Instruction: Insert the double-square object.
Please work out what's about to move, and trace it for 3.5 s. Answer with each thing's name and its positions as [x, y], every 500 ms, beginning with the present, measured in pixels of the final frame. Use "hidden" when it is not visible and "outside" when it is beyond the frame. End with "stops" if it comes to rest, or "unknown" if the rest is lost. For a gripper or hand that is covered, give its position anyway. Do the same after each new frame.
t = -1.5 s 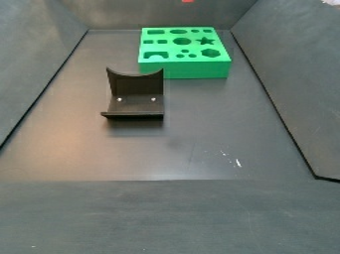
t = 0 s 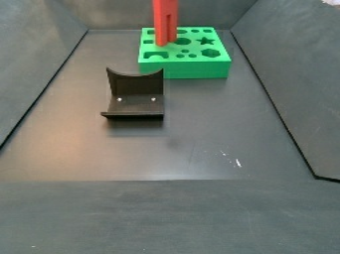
red double-square peg: [165, 20] [163, 19] [161, 18] [157, 18] [155, 18] [154, 19] [154, 19] [152, 21]

